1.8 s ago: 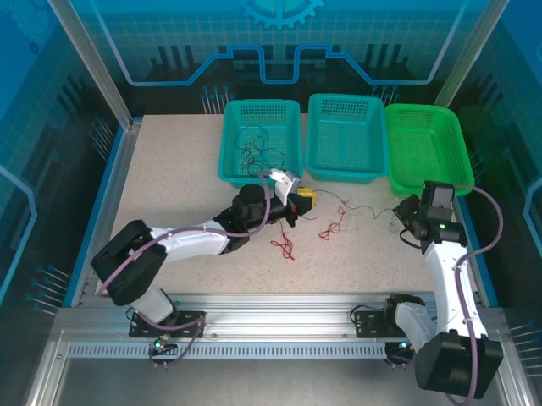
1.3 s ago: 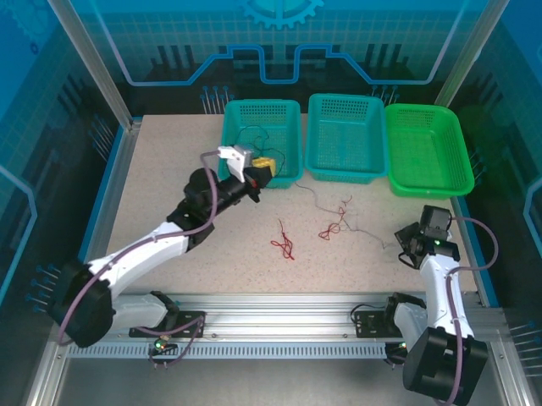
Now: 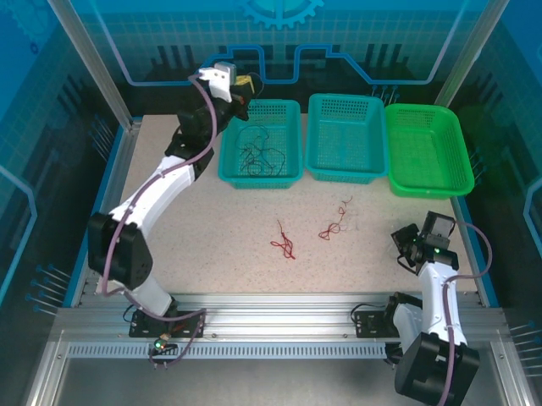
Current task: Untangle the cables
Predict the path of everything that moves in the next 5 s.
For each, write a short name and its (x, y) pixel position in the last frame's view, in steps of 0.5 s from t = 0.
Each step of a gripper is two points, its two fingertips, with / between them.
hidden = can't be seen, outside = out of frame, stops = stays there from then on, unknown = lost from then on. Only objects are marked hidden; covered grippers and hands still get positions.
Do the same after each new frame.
black cable: (255, 91) (259, 137) (261, 156) stops
white cable: (395, 248) (380, 227) (349, 209) (323, 204) (308, 208) (292, 212) (289, 211) (285, 210) (264, 198) (242, 186) (237, 184)
thin red cable: (335, 221) (335, 221) (335, 221) (335, 221) (335, 221) (335, 221) (336, 221) (337, 221) (352, 220) (369, 220) (373, 220)
robot's left gripper: (248, 79)/(249, 79) (245, 113)/(260, 116) (280, 138)/(296, 157) (294, 203)/(303, 230) (297, 208)/(297, 208) (284, 204)/(284, 204) (279, 204)/(279, 204) (276, 203)/(276, 204) (230, 179)/(230, 179) (198, 170)/(198, 170) (203, 171)/(203, 171)
robot's right gripper: (398, 237)/(399, 238) (389, 225)/(390, 225) (353, 208)/(354, 208) (319, 209)/(319, 209) (313, 213)/(313, 213) (364, 234)/(370, 237) (343, 216)/(359, 218) (316, 232)/(331, 229) (341, 232)/(341, 232) (369, 235)/(369, 236) (346, 223)/(361, 227)

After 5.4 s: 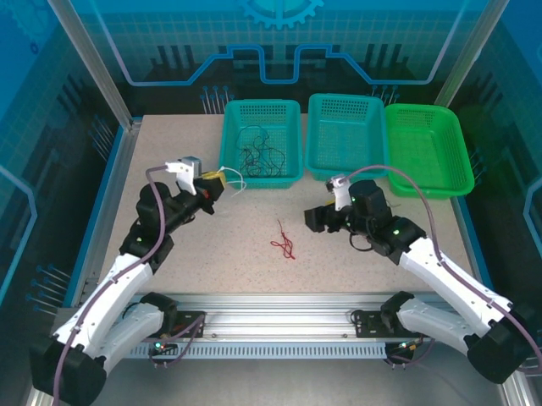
white cable: (233, 183) (243, 181) (253, 178) (296, 135) (357, 126) (352, 161) stops
white cable: hidden hidden hidden (380, 228) (380, 228) (380, 228) (380, 228) (381, 224) (383, 214) (329, 209) (331, 201)
white cable: hidden hidden hidden (375, 231) (375, 231) (375, 231) (375, 231) (377, 227) (382, 218) (329, 214) (326, 222)
thin red cable: (377, 220) (377, 220) (377, 220) (375, 222) (375, 222) (375, 222) (375, 222) (377, 219) (381, 212) (329, 216) (326, 225)
robot's left gripper: (223, 174)/(223, 174) (232, 178)/(232, 178) (236, 180)/(236, 180) (231, 178)/(245, 191) (228, 177)/(247, 197) (228, 179)/(247, 200) (238, 183)/(257, 202) (242, 187)/(261, 206) (246, 189)/(264, 208) (278, 195)/(294, 207) (309, 214)/(311, 214)
robot's right gripper: (306, 212)/(326, 204) (259, 221)/(277, 203) (258, 189)/(258, 189) (311, 130)/(312, 130) (366, 127)/(367, 127) (352, 147)/(366, 155) (393, 194)/(407, 208) (386, 227)/(394, 238) (392, 214)/(393, 214) (333, 203)/(334, 203) (321, 206)/(321, 206)

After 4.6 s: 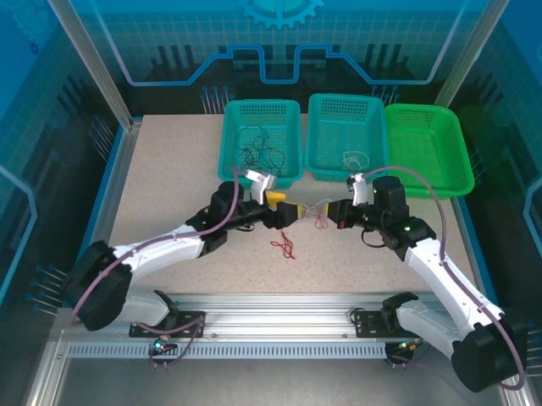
white cable: (316, 208) (335, 200) (344, 194) (346, 184) (344, 194) (338, 225) (330, 229) (323, 230) (322, 227) (329, 189) (336, 150)
white cable: (315, 213) (329, 225) (340, 227) (343, 230) (337, 237) (328, 241) stops
thin red cable: (316, 217) (328, 227) (342, 227) (346, 227) (336, 236) (326, 246) (327, 247) (323, 245) (325, 246) (322, 247) (319, 248)
robot's left gripper: (285, 197)/(301, 206) (309, 217)/(309, 217) (297, 219)/(304, 221) (337, 201)/(344, 219) (345, 213)/(345, 214) (340, 217)/(341, 217) (328, 226)/(329, 227) (320, 224)/(320, 224) (318, 223)/(318, 223) (319, 225)/(324, 235) (306, 226)/(314, 240)
robot's right gripper: (326, 207)/(326, 207) (327, 201)/(327, 201) (359, 182)/(360, 182) (346, 178)/(346, 178) (364, 172)/(365, 172) (368, 212)/(380, 218) (339, 222)/(353, 214) (318, 232)/(330, 220) (322, 222)/(323, 221) (325, 191)/(325, 191) (353, 143)/(353, 143)

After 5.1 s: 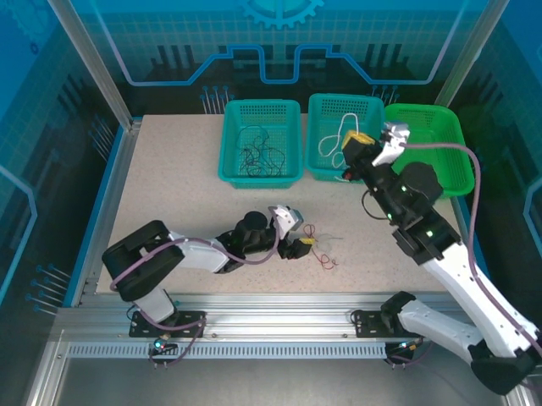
white cable: (338, 142) (317, 113) hidden (330, 156) stops
white cable: (326, 243) (326, 244) (326, 244) (326, 244) (326, 244) (326, 244) (326, 244) (326, 244) (327, 243) (325, 237) (329, 214)
robot's left gripper: (303, 223)/(313, 240) (280, 209)/(295, 239) (252, 213)/(272, 241) (267, 214)/(288, 238) (279, 215)/(298, 237) (278, 216)/(298, 238) (284, 218)/(304, 238) (288, 215)/(307, 237) (293, 217)/(311, 238) (298, 219)/(311, 231) (297, 228)/(303, 233)
robot's right gripper: (350, 133)/(350, 133) (331, 110)/(331, 110) (339, 123)/(357, 127) (345, 158)/(364, 164) (320, 227)/(340, 232) (329, 241)/(330, 241) (330, 224)/(343, 229) (326, 245)/(340, 253) (336, 237)/(337, 237) (336, 232)/(336, 232) (336, 206)/(336, 206)

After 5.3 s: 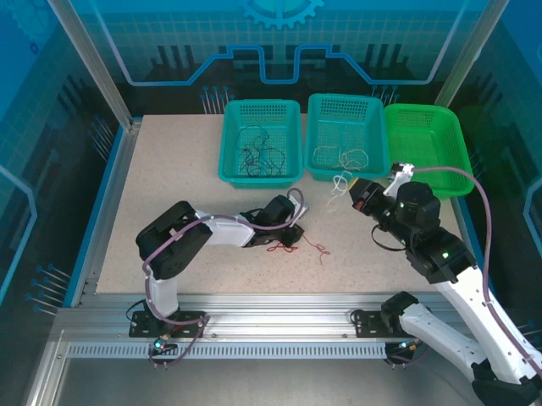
white cable: (339, 188) (340, 162) (339, 146) stops
thin red cable: (314, 245) (310, 242) (306, 239) (302, 237) (300, 236) (304, 237) (307, 227) (351, 190) (394, 166) (399, 168) (403, 169)
robot's left gripper: (294, 228)/(299, 232) (286, 200)/(305, 218) (267, 199)/(287, 219) (260, 206)/(281, 226) (257, 211)/(277, 232) (258, 222)/(276, 247) (260, 230)/(273, 259) (263, 219)/(278, 249) (264, 219)/(278, 249) (262, 218)/(279, 246) (241, 208)/(267, 220)
robot's right gripper: (353, 182)/(353, 182) (360, 153)/(360, 154) (348, 117)/(356, 124) (327, 155)/(340, 156) (307, 223)/(327, 218) (305, 241)/(313, 239) (306, 223)/(306, 223) (365, 171)/(366, 171) (421, 145)/(421, 146) (409, 139)/(416, 150) (351, 152)/(367, 157)

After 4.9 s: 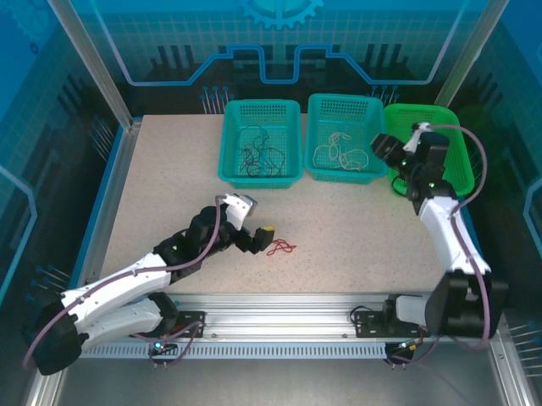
bundled red cable: (279, 245) (279, 245) (279, 243) (278, 241) (271, 244) (266, 241) (264, 233) (263, 225) (262, 217) (262, 209) (265, 213)
robot's left gripper: (248, 209)/(272, 227) (233, 209)/(260, 211) (229, 217)/(255, 216) (247, 236)/(265, 225) (264, 231)/(272, 223) (271, 219)/(271, 218) (251, 212)/(251, 212) (253, 210)/(254, 209) (252, 198)/(252, 198) (250, 193)/(251, 193) (242, 195)/(242, 195)
robot's right gripper: (377, 140)/(392, 148) (287, 217)/(303, 211) (271, 247)/(283, 238) (278, 240)/(279, 239) (272, 246)/(273, 246) (271, 240)/(272, 240) (263, 229)/(265, 228) (275, 229)/(283, 226) (268, 233)/(283, 234) (248, 212)/(257, 214) (258, 219)/(259, 219)

